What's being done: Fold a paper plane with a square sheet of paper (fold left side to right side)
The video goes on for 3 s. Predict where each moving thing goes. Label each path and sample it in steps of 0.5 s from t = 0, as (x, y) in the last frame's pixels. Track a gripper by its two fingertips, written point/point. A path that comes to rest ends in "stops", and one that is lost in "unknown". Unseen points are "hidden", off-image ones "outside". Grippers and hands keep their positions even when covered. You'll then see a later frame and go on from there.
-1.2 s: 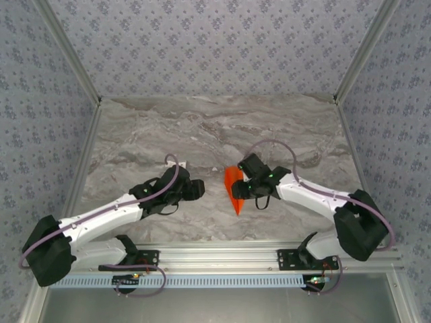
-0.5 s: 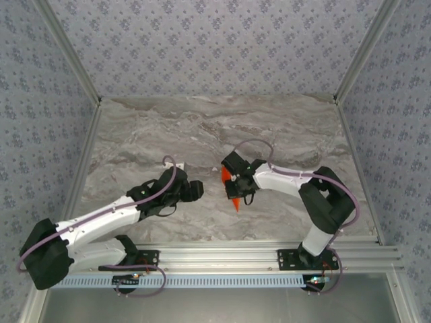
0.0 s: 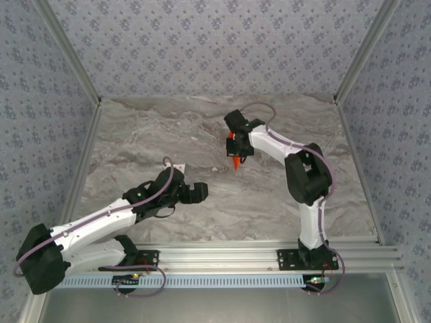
robot's left gripper: (183, 189)/(205, 188) (182, 190)/(203, 190) (167, 181)/(187, 176) (123, 163)/(148, 156) (107, 173)/(132, 165) (118, 166)/(141, 162) (123, 154)/(145, 152)
robot's right gripper: (234, 154)/(236, 154) (234, 156)/(238, 156) (236, 153)/(252, 152) (290, 155)/(316, 161) (289, 161)/(313, 165) (288, 157)/(311, 158) (288, 155)/(311, 157)

